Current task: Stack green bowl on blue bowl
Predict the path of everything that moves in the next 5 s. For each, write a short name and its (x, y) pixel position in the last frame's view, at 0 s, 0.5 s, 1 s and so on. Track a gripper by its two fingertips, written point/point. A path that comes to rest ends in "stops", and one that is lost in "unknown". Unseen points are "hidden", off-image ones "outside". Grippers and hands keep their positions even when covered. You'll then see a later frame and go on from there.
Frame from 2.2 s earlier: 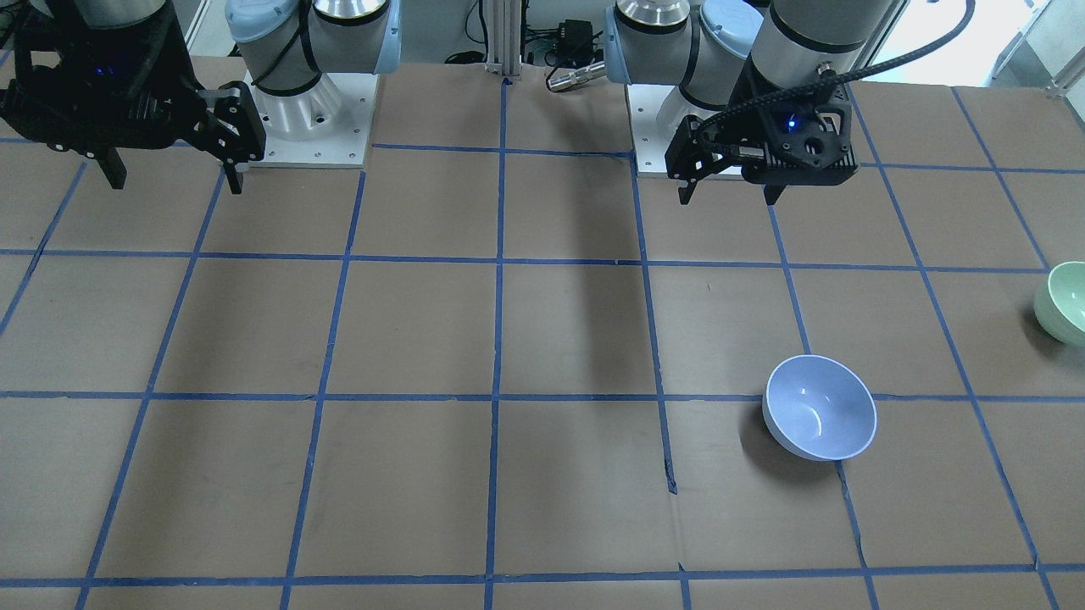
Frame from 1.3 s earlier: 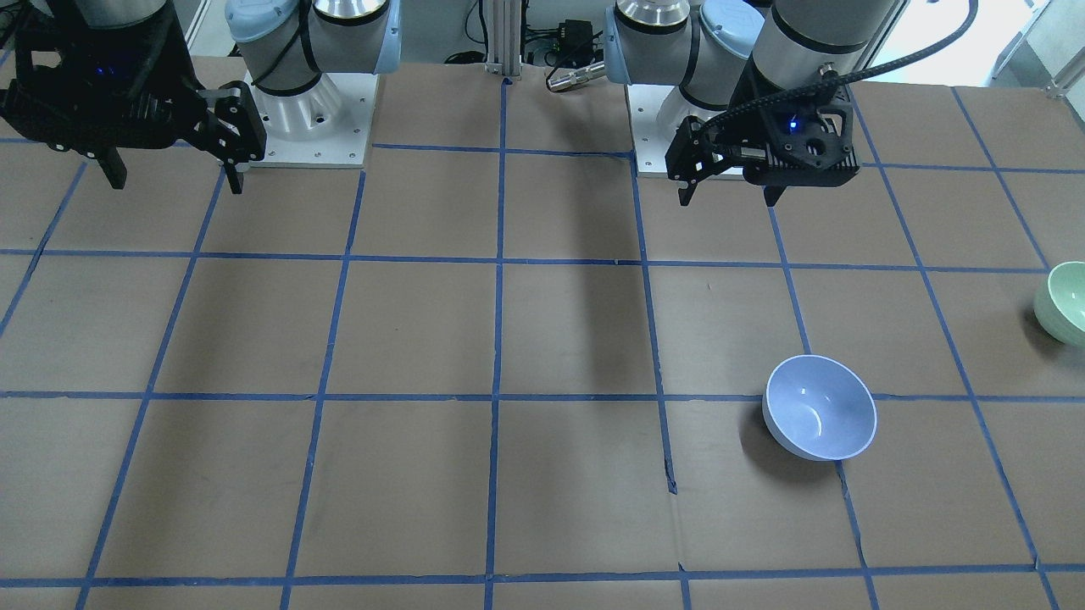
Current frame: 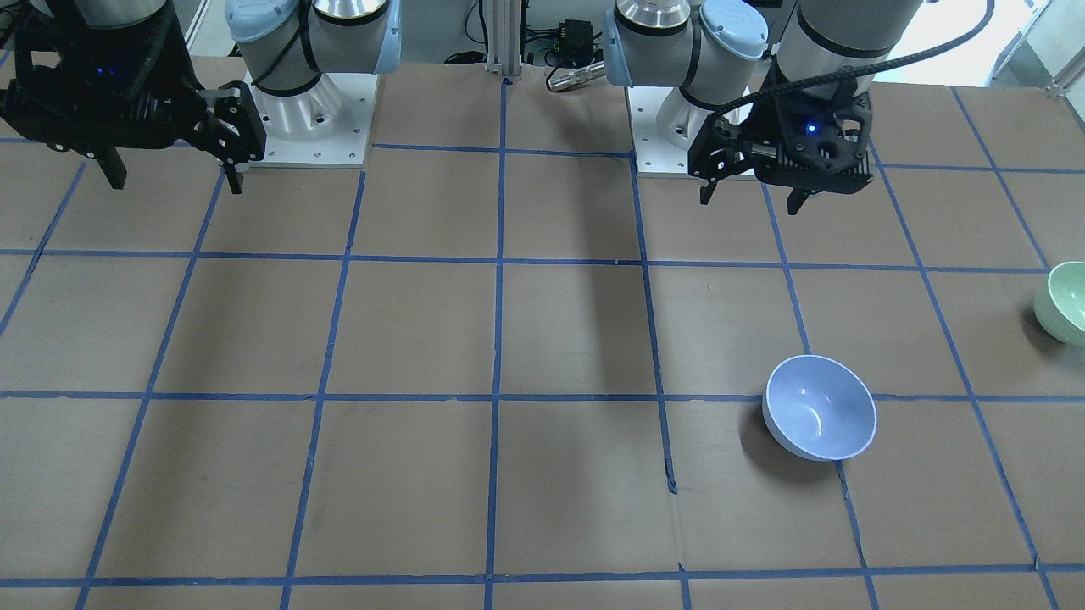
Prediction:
robot's left gripper: (791, 211)/(711, 201) (916, 222)/(835, 205) (1024, 222)/(946, 195) (1083, 216)/(1017, 182) outside/(1051, 196) outside/(1069, 218) outside/(1064, 245) outside/(1061, 266) outside/(1055, 273) outside/(1061, 266) outside/(1054, 269)

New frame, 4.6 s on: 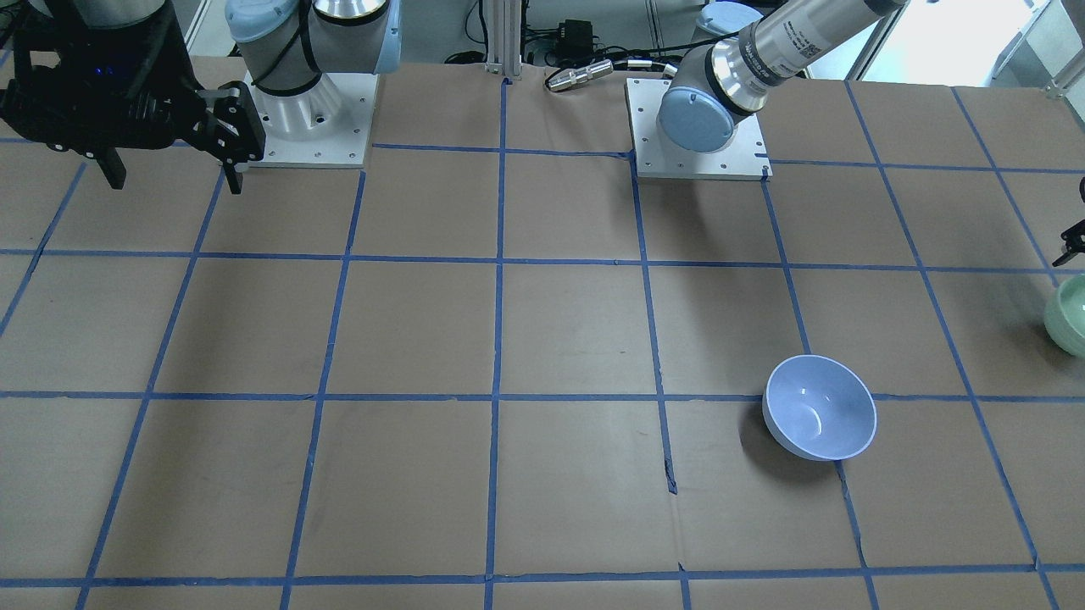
green bowl: (1083, 317) (1083, 316) (1083, 316) (1083, 315) (1083, 314) (1083, 315) (1083, 320) (1083, 325) (1069, 353) (1046, 390) (985, 409)
robot's left gripper: outside/(1059, 267) outside/(1054, 270) (1083, 309)/(1054, 274) (1073, 294)/(1067, 285) (1073, 287)/(1070, 284) (1071, 286)/(1069, 283) (1074, 285)/(1071, 282) (1083, 287)/(1081, 285) outside (1066, 337)/(1064, 334) (934, 363)/(931, 360)

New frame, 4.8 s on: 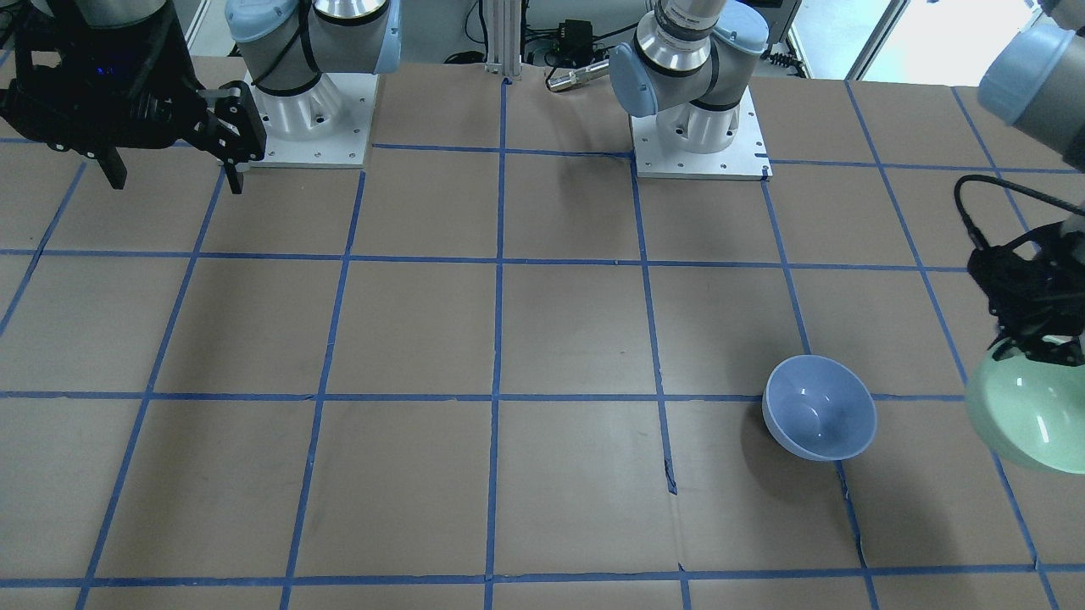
green bowl: (1034, 410) (929, 408) (857, 406) (854, 402) (847, 401) (830, 403) stops
robot's left gripper: (1004, 354)/(1001, 351) (864, 364)/(861, 361) (804, 360)/(802, 357) (809, 355)/(806, 353) (805, 358)/(801, 354) (820, 373)/(774, 332) (819, 332)/(748, 303) (780, 266)/(700, 255) (737, 229)/(657, 224) (766, 225)/(685, 217) (783, 220)/(701, 211)

